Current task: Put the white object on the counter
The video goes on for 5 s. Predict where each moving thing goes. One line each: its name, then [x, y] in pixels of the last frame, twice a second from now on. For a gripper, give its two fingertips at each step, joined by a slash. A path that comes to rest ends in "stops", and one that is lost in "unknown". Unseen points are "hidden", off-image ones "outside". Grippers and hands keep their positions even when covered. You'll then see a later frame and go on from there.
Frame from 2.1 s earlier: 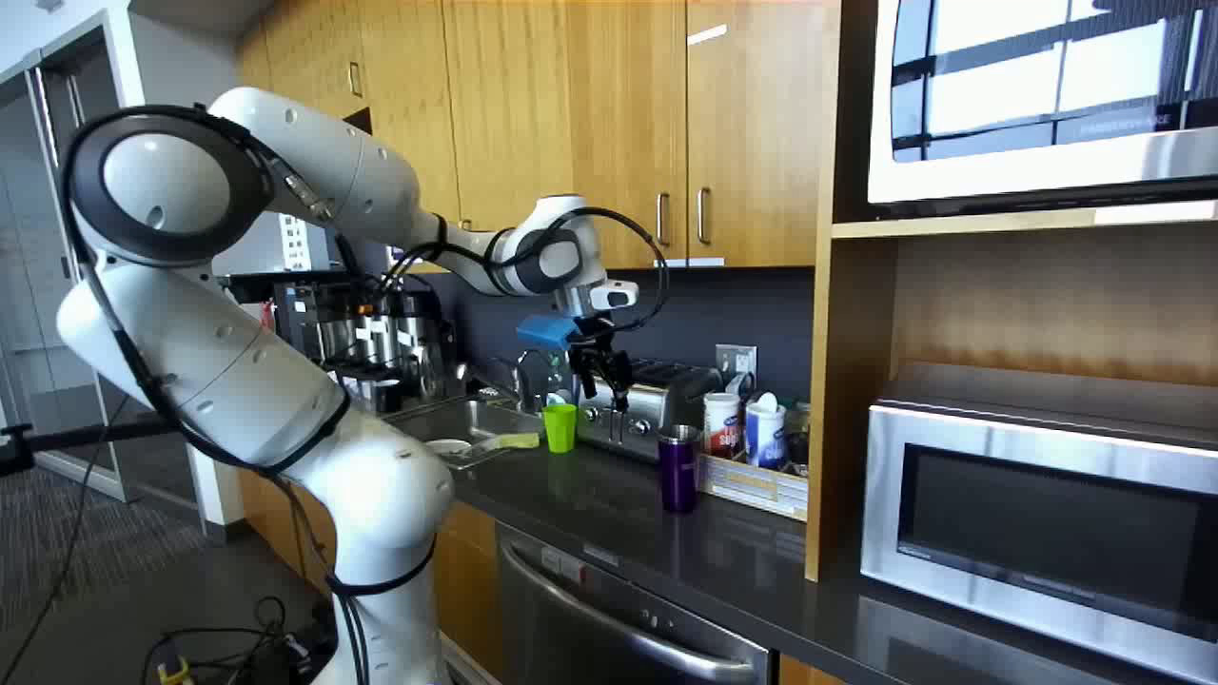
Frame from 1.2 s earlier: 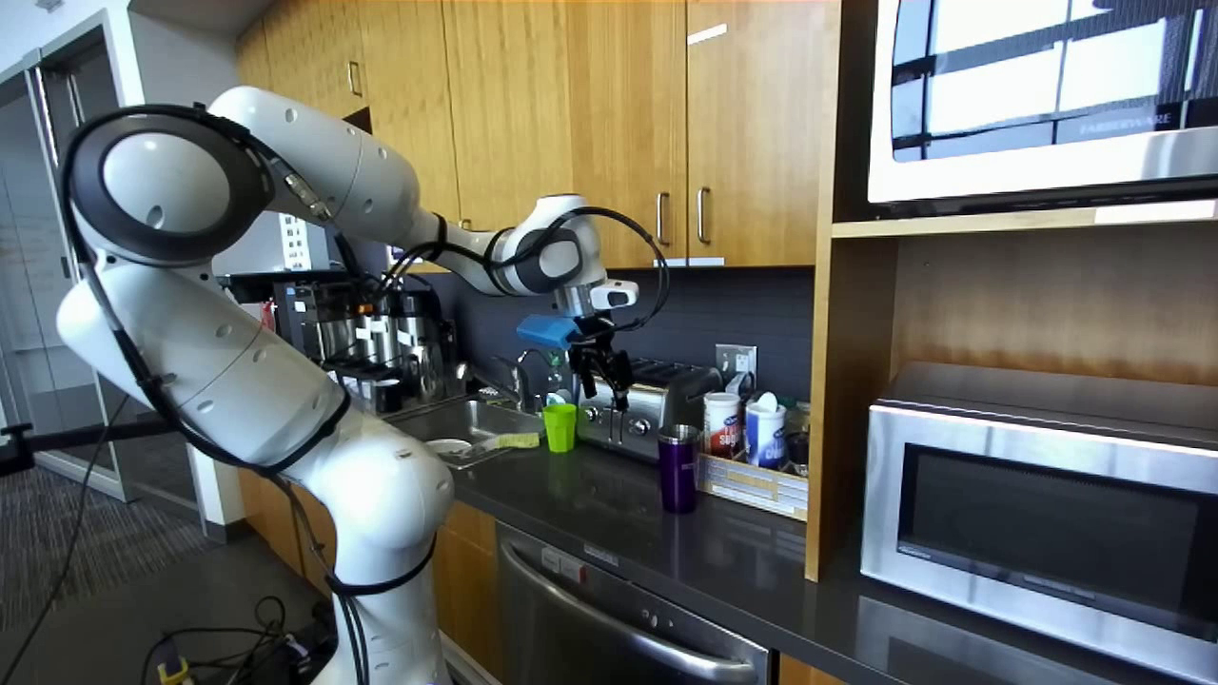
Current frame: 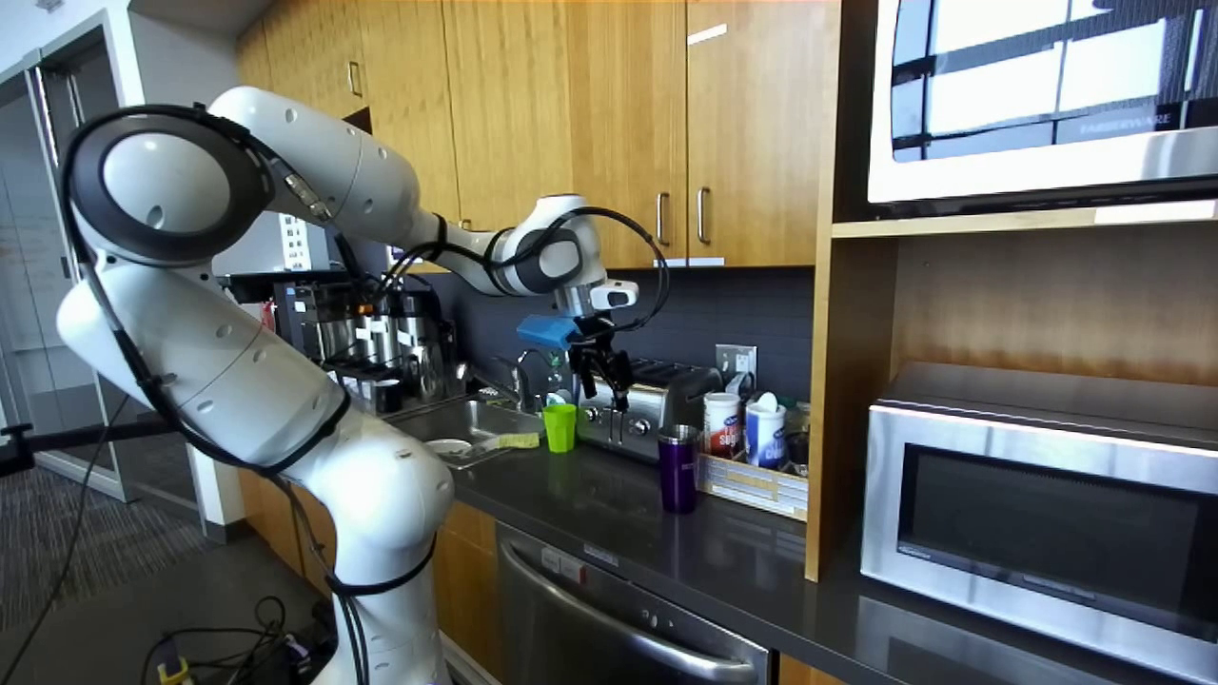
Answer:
gripper: [623, 409]/[593, 398] [623, 409]/[593, 398] [628, 404]/[597, 394] [645, 390]/[614, 381] [663, 391]/[631, 383] [701, 387]/[668, 383] [721, 391]/[688, 386] [726, 395]/[692, 389] [730, 402]/[696, 396] stops

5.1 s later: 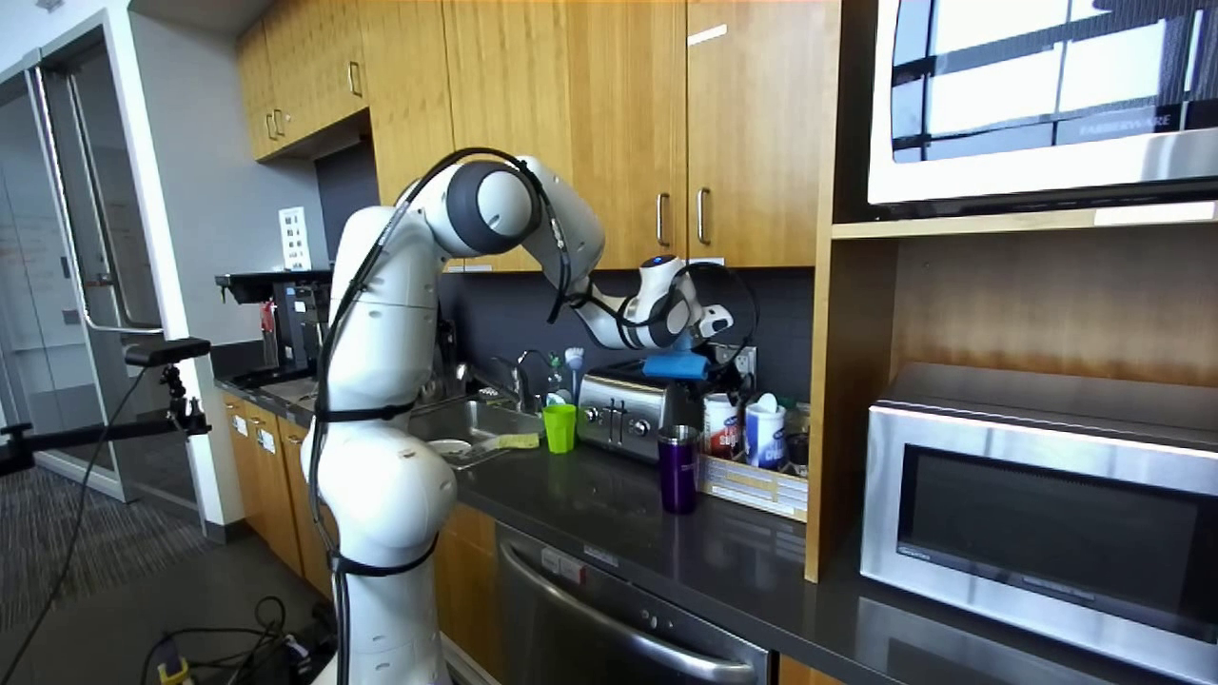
white canister with red label: [721, 430] [721, 430] [721, 430] [721, 430] [721, 430] [721, 428] [719, 422] [718, 417] [710, 406] [699, 392] [690, 382]
gripper: [734, 402]/[698, 399] [738, 407]/[702, 404] [738, 405]/[703, 403] [740, 404]/[709, 403] [740, 404]/[709, 402] [740, 405]/[709, 402] [739, 399]/[709, 396] [735, 392]/[704, 389] [733, 374]/[702, 373] [728, 361]/[696, 361] [704, 344]/[673, 345]

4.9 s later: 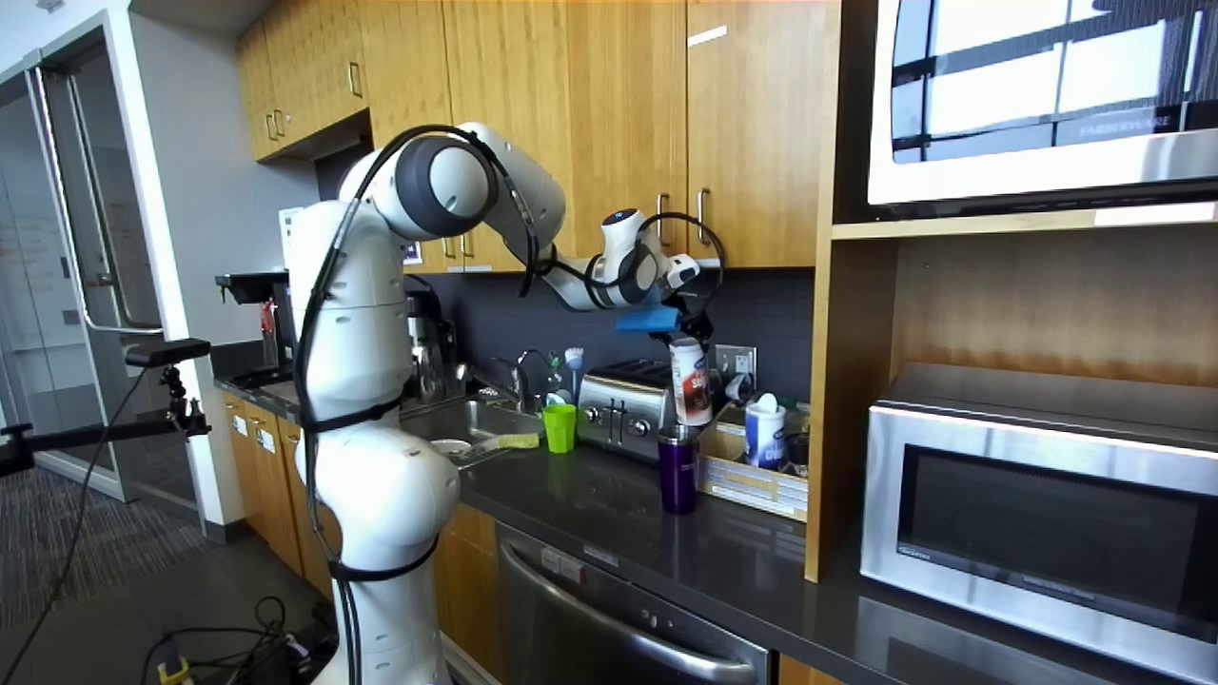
white canister with red label: [691, 382] [687, 383] [677, 390] [660, 390] [647, 393] [626, 400] [596, 405] [566, 409] [552, 409] stops
gripper: [705, 349]/[675, 349] [703, 347]/[672, 349] [696, 357]/[664, 358] [681, 356]/[649, 355] [668, 358]/[636, 356] [651, 367]/[618, 364] [620, 373]/[587, 369] [592, 377]/[559, 373] [573, 376]/[540, 374] stops

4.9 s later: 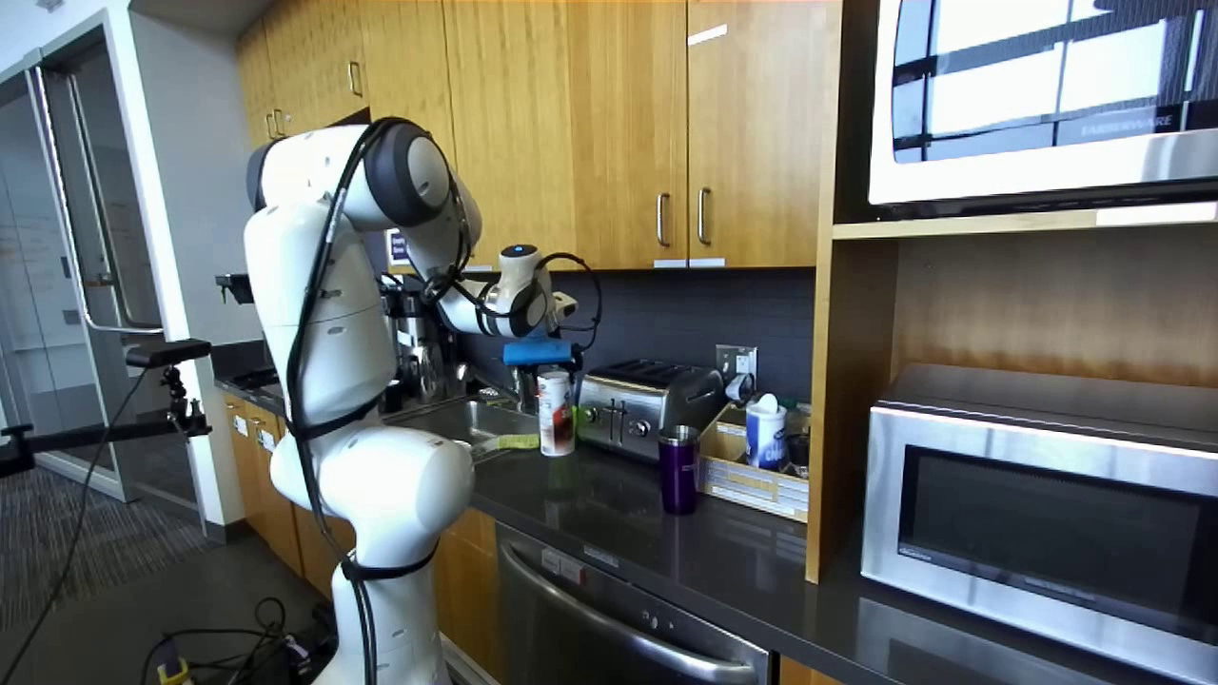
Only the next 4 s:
gripper: [572, 381]/[540, 383] [578, 387]/[547, 390] [583, 396]/[552, 398] [587, 397]/[557, 398] [592, 385]/[558, 387] [600, 370]/[564, 372] [619, 385]/[583, 384] [635, 406]/[600, 400] [630, 423]/[594, 414]

